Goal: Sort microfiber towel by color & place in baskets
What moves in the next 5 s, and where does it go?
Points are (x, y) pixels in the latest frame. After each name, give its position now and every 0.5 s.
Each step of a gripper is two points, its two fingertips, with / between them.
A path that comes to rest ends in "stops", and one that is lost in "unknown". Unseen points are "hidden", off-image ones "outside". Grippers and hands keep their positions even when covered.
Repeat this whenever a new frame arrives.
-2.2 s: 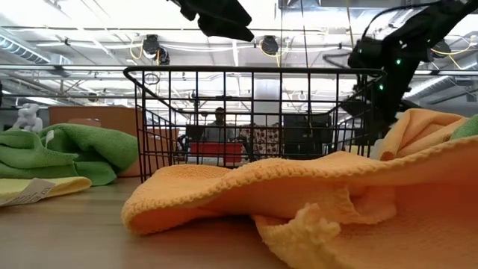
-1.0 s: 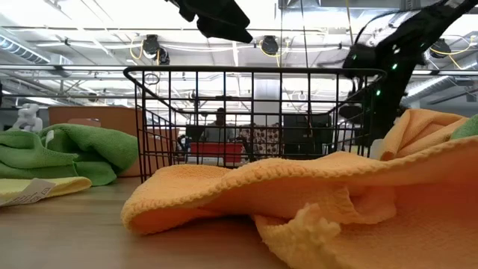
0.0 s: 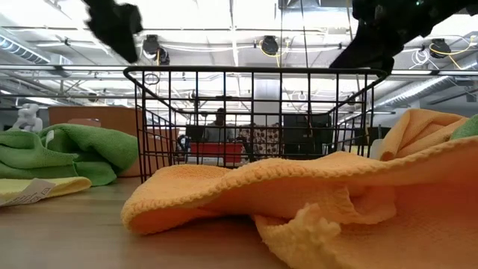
yellow microfiber towel: (36, 190) (36, 190) (36, 190) (36, 190) (36, 190) (38, 190) (40, 191) (41, 185) (50, 154) (72, 98) (97, 82)
robot's left gripper: (135, 64)/(110, 26) (17, 50)/outside outside outside outside outside outside outside outside outside outside
robot's right gripper: (329, 69)/(329, 69) (317, 59)/(317, 59) (308, 21)/(308, 21) (309, 27)/(309, 27) (316, 22)/(316, 22) (316, 20)/(316, 20) (316, 20)/(316, 20) (317, 20)/(317, 20) (316, 16)/(316, 16) (315, 13)/(315, 13) outside

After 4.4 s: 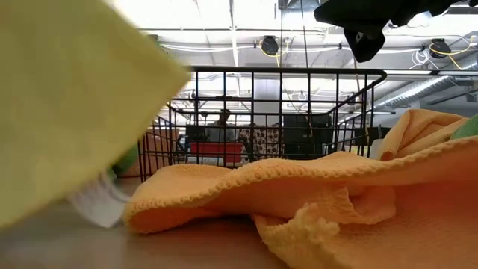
yellow microfiber towel: (67, 101) (92, 85) (116, 69) (181, 43) (198, 16) (186, 15) (154, 10) hidden (142, 15) (164, 23) (187, 29)
robot's right gripper: (316, 16)/(316, 16) outside outside outside outside outside outside outside outside outside outside

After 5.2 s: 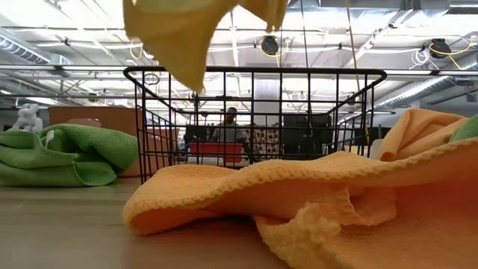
yellow microfiber towel: (187, 27) (202, 33) (182, 25) (168, 27) (196, 37) (206, 40) (238, 35) (250, 21) (263, 8) (282, 4) (266, 1)

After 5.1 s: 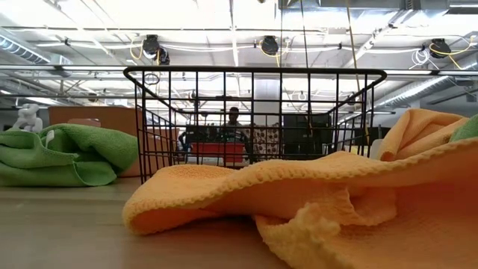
yellow microfiber towel: (261, 1) (276, 5) (282, 4) (312, 14) (348, 46) (365, 96) (375, 135) (373, 152) (374, 148) (375, 140) (375, 144)
robot's right gripper: outside outside outside outside (348, 38)/(349, 38) (365, 92)/(365, 92) (377, 130)/(378, 129) (377, 157)/(380, 156) (374, 142)/(388, 139) (374, 123)/(389, 122) (380, 134)/(380, 134)

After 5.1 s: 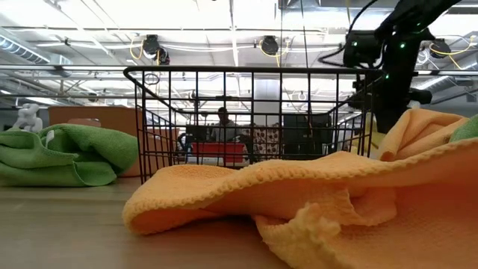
robot's right gripper: (381, 137)/(382, 137) (383, 162)/(383, 162) (386, 149)/(386, 149) (381, 130)/(385, 131) (358, 132)/(361, 132) (373, 157)/(373, 157) (379, 163)/(379, 162) (372, 131)/(372, 131) (364, 148)/(364, 148) (372, 160)/(372, 160) (371, 156)/(371, 156)

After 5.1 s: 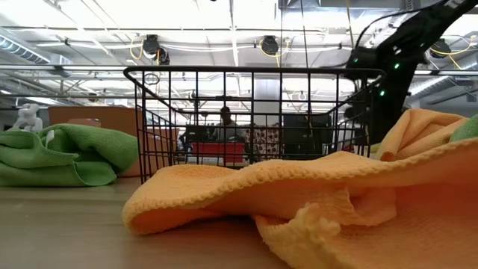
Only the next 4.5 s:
robot's right gripper: (371, 149)/(371, 149) (369, 124)/(369, 124) (387, 156)/(387, 156) (395, 172)/(396, 172) (379, 125)/(379, 125) (337, 65)/(337, 65) outside (356, 3)/(356, 3) outside outside

